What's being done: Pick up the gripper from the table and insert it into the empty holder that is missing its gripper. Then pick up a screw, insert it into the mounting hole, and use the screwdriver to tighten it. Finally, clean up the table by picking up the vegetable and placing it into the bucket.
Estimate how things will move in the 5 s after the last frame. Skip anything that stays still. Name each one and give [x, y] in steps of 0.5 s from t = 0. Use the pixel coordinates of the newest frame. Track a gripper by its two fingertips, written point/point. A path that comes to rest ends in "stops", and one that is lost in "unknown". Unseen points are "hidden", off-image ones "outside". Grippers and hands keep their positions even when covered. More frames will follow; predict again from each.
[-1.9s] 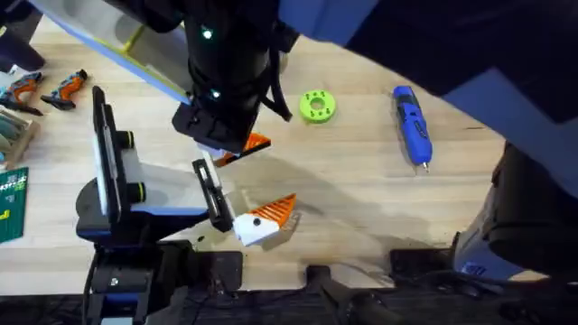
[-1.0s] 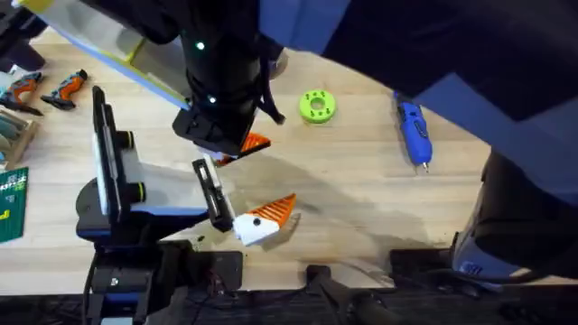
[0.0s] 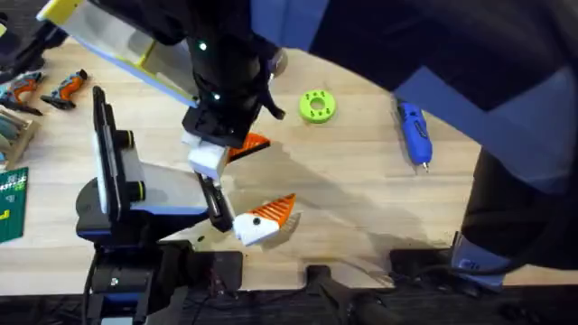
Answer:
small black screw: hidden hidden [226, 144] [226, 144] [227, 148] [231, 157] [234, 166] stops
left gripper: [270, 143]/[295, 194] [270, 143]/[295, 194] [270, 143]/[295, 194] [270, 143]/[295, 194] [272, 146]/[294, 190] [275, 153]/[289, 181] [279, 161]/[284, 171] stops
right gripper: [218, 161]/[246, 126] [244, 130]/[276, 95] [281, 105]/[313, 70] [352, 89]/[378, 56] [410, 83]/[436, 59] [405, 88]/[441, 74] [399, 94]/[446, 89] [395, 102]/[447, 99] [392, 112]/[446, 105] [388, 118]/[440, 110] [392, 116]/[428, 109]

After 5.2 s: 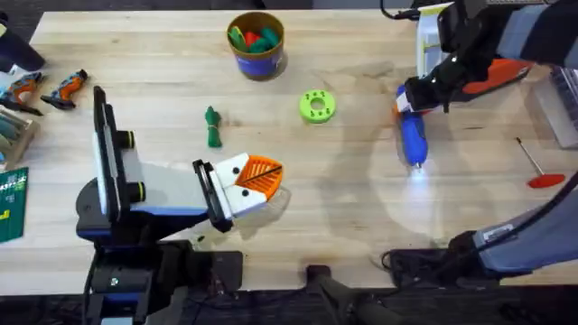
blue electric screwdriver: [411, 126] [417, 107] [391, 45] [345, 14] [293, 21] [254, 56] [221, 74] [203, 81] [197, 87] stops
right gripper: [396, 113]/[422, 108] [401, 89]/[428, 85] outside outside outside [221, 32]/[228, 7] [195, 61]/[204, 32] [178, 85]/[188, 53] [175, 94]/[184, 60] stops

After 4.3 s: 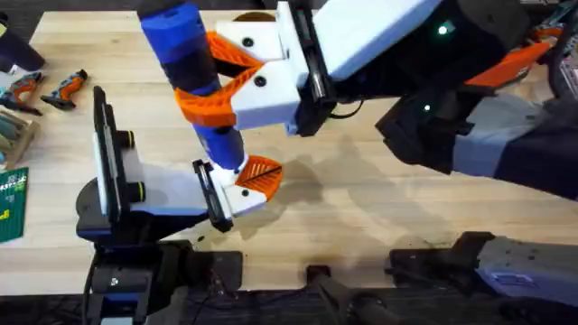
blue electric screwdriver: [197, 87] [197, 88] [197, 89] [197, 90] [197, 90] [197, 91] [200, 80] [227, 57] [335, 60] [405, 75] [406, 103]
right gripper: [175, 94]/[184, 60] [175, 95]/[184, 61] [175, 96]/[184, 62] [175, 97]/[184, 63] [175, 97]/[184, 63] [176, 98]/[184, 65] [174, 79]/[184, 47] [193, 42]/[205, 11] [303, 55]/[320, 21] [375, 78]/[390, 49] [379, 112]/[386, 93]

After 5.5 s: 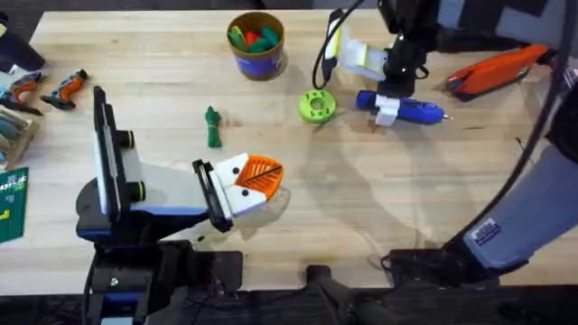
green toy vegetable: [213, 127] [213, 127] [213, 127] [213, 127] [213, 127] [213, 127] [213, 127] [213, 128] [210, 129] [213, 64] [238, 24]
small black screw: [236, 170] [224, 148] [183, 126] [142, 105] hidden hidden hidden hidden hidden hidden hidden
left gripper: [281, 164]/[283, 167] [269, 143]/[290, 181] [231, 112]/[273, 151] [190, 93]/[244, 113] [167, 90]/[226, 101] [155, 97]/[215, 103] [164, 119]/[221, 108] [190, 131]/[235, 122] [200, 130]/[221, 127] [208, 62]/[220, 61] [232, 21]/[244, 20]
right gripper: [374, 125]/[387, 83] [378, 68]/[395, 34] [405, 58]/[419, 34] [411, 106]/[422, 88] [406, 133]/[416, 116] [408, 131]/[418, 114] [414, 129]/[423, 112] stops

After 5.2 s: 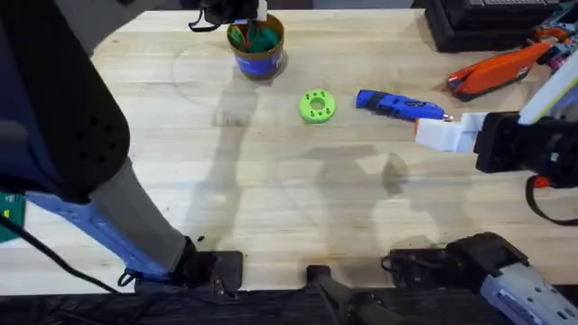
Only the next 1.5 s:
left gripper: [247, 23]/[258, 23] [221, 38]/[250, 40] [195, 53]/[242, 57] [180, 61]/[238, 68]

